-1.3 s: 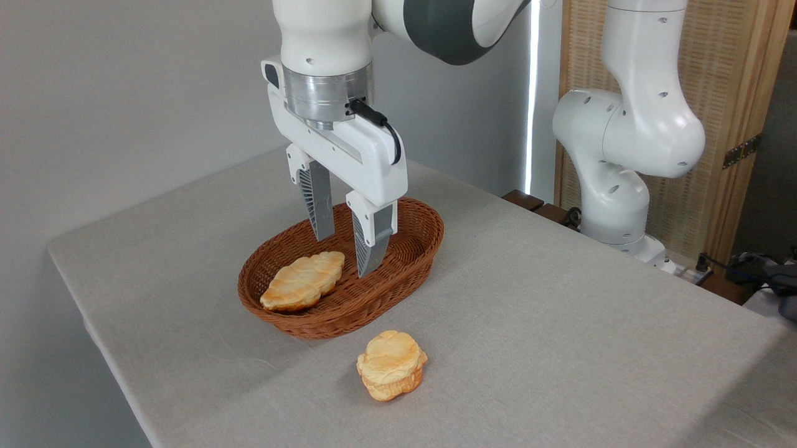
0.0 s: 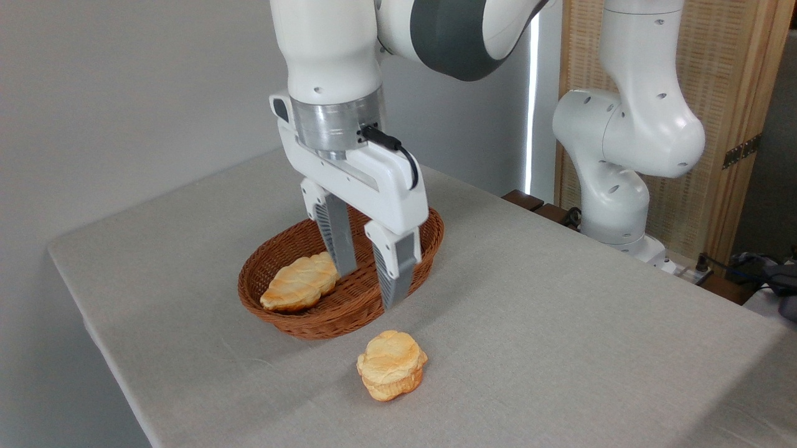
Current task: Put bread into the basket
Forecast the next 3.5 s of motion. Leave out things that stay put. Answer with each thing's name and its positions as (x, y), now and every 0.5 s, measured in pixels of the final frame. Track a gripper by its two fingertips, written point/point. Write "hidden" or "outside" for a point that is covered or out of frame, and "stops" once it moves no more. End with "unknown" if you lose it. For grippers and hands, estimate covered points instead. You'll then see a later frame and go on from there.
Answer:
round golden bread bun: (392, 365) (392, 365) (392, 365) (392, 365) (387, 363) (362, 352) (305, 265) (321, 248)
robot gripper: (347, 273)/(391, 307) (359, 327)/(402, 365) (361, 340)/(406, 376) (367, 345)/(407, 377) (367, 346)/(403, 375) (344, 331)/(375, 361) (290, 245)/(319, 273) (308, 231)/(331, 258)

